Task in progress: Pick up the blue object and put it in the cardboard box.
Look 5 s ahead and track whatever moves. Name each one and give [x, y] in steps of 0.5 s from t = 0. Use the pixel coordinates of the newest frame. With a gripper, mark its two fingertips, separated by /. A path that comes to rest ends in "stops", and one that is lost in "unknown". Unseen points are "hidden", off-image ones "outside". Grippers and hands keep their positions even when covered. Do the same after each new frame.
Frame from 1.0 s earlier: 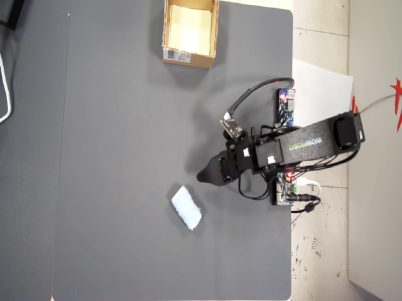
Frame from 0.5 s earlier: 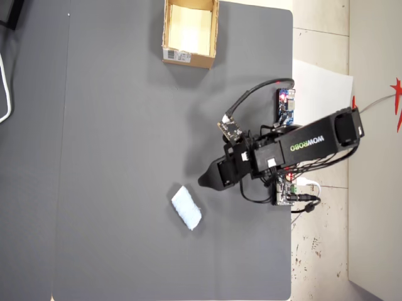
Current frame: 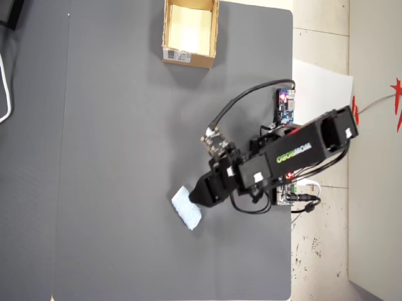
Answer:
light blue sponge: [187, 208] [187, 208] [185, 202] [183, 196] [181, 184] [187, 131] [189, 77] [188, 44] [186, 21] [183, 16] [183, 16]
black robot gripper: [189, 198]/[196, 194] [181, 219]/[195, 206] [178, 212]/[192, 201] [176, 205]/[188, 197] [173, 191]/[184, 187] [178, 130]/[188, 134] [184, 67]/[191, 86] [189, 29]/[190, 57] [186, 11]/[186, 42] [179, 45]/[183, 64] [184, 108]/[188, 113]

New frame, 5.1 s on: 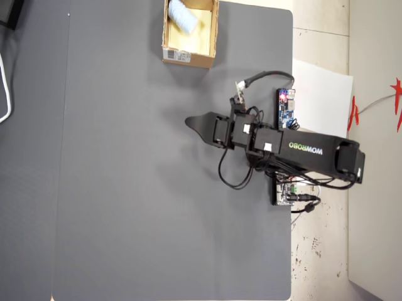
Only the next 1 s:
black robot gripper: [185, 121]/[188, 122] [195, 137]/[199, 138] [195, 138]/[199, 139]

